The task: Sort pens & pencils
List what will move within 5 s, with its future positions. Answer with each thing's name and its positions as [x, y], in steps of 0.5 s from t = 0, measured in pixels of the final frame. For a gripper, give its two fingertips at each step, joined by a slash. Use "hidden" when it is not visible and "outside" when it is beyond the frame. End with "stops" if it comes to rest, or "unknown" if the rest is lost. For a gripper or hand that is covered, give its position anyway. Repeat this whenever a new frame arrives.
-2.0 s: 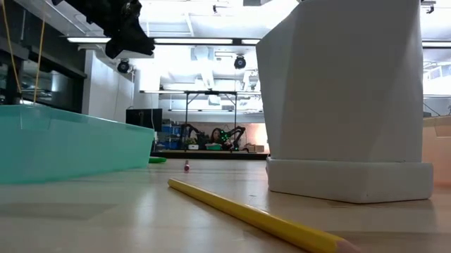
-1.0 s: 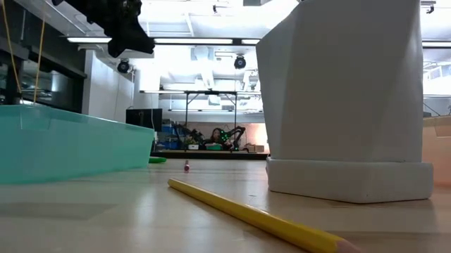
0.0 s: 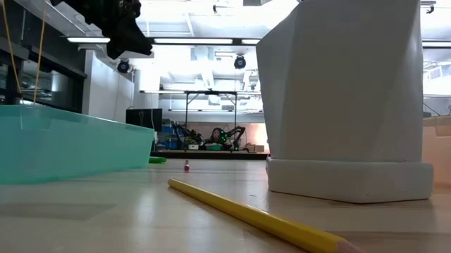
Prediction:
robot's left gripper: [151, 53]/[151, 50] [151, 53]/[151, 50] [151, 53]/[151, 50] [151, 53]/[151, 50] [151, 53]/[151, 50] [151, 53]/[151, 49] [151, 53]/[151, 49] [151, 53]/[151, 49] [153, 50]/[154, 47] [162, 37]/[163, 33] [165, 42]/[166, 38]
robot's right gripper: [318, 155]/[315, 155] [322, 161]/[319, 161] [322, 160]/[318, 161] [320, 160]/[317, 160] [322, 165]/[319, 166] [322, 166]/[320, 166] [322, 166]/[320, 166] [322, 167]/[321, 167] [309, 159]/[309, 159] [274, 127]/[274, 127] [236, 71]/[236, 72]

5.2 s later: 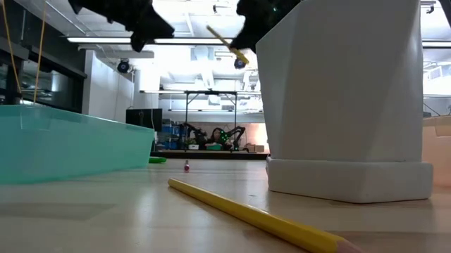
yellow plastic knife: [228, 45] [216, 15] [211, 4] [211, 3] [210, 3] [209, 3] stops
robot's left gripper: [174, 35]/[175, 31] [188, 20]/[188, 14] [196, 2]/outside outside outside outside stops
robot's right gripper: [228, 53]/[227, 54] [212, 18]/[212, 19] [207, 6]/[207, 8] [207, 6]/[207, 7] [207, 6]/[207, 7] [203, 7]/[203, 8] stops

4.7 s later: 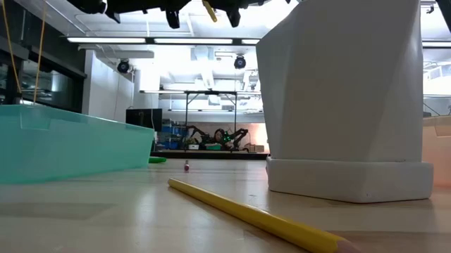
yellow plastic knife: [206, 4] [206, 4] [206, 4] [206, 4] [206, 4] [206, 4] [206, 4] [204, 6] [199, 8] [168, 21] [119, 41]
robot's left gripper: outside outside outside outside outside outside outside outside outside [177, 8]/[176, 5] [128, 44]/[127, 40]
robot's right gripper: [202, 6]/[202, 7] [202, 6]/[202, 7] [202, 6]/[202, 7] [202, 6]/[202, 7] [202, 6]/[202, 7] [202, 6]/[202, 7] [202, 6]/[202, 7] [202, 2]/[202, 8] outside/[204, 3] outside/[222, 2] [225, 2]/[225, 9]

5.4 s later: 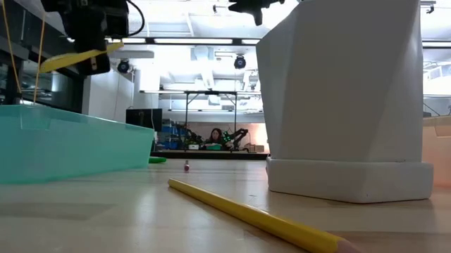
yellow plastic knife: [80, 57] [73, 82] hidden hidden hidden hidden hidden hidden hidden hidden hidden
robot's left gripper: [105, 57]/[104, 53] [101, 80]/[101, 76] [102, 85]/[101, 74] [120, 103]/[120, 100] [139, 88]/[139, 85] [136, 107]/[134, 105] [145, 120]/[140, 119] [147, 132]/[143, 131] [148, 141]/[144, 141] [152, 148]/[148, 147] [151, 154]/[147, 153]

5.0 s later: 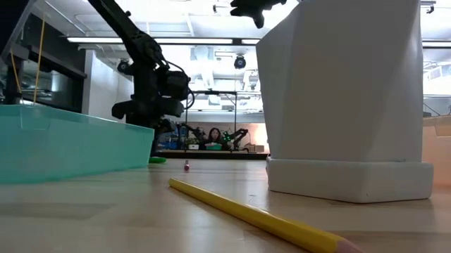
robot's left gripper: [151, 154]/[147, 153] [158, 154]/[154, 154] [148, 160]/[144, 159] [148, 161]/[144, 160] [154, 155]/[151, 154] [168, 137]/[167, 137] [153, 144]/[149, 143] [152, 153]/[148, 152] [150, 158]/[146, 157] [156, 157]/[152, 157] [154, 162]/[151, 161]

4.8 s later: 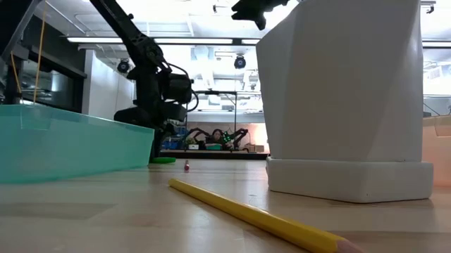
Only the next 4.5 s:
green plastic knife: [154, 160] [155, 160] [163, 148] [163, 125] [153, 95] [133, 90] [107, 101] [88, 111] [95, 112] hidden
robot's left gripper: [154, 161]/[151, 161] [154, 161]/[153, 161] [164, 149]/[163, 149] [166, 126]/[165, 125] [163, 92]/[162, 91] [137, 78]/[135, 76] [106, 96]/[104, 94] [96, 115]/[94, 114] [101, 117]/[97, 113] [122, 111]/[119, 109]

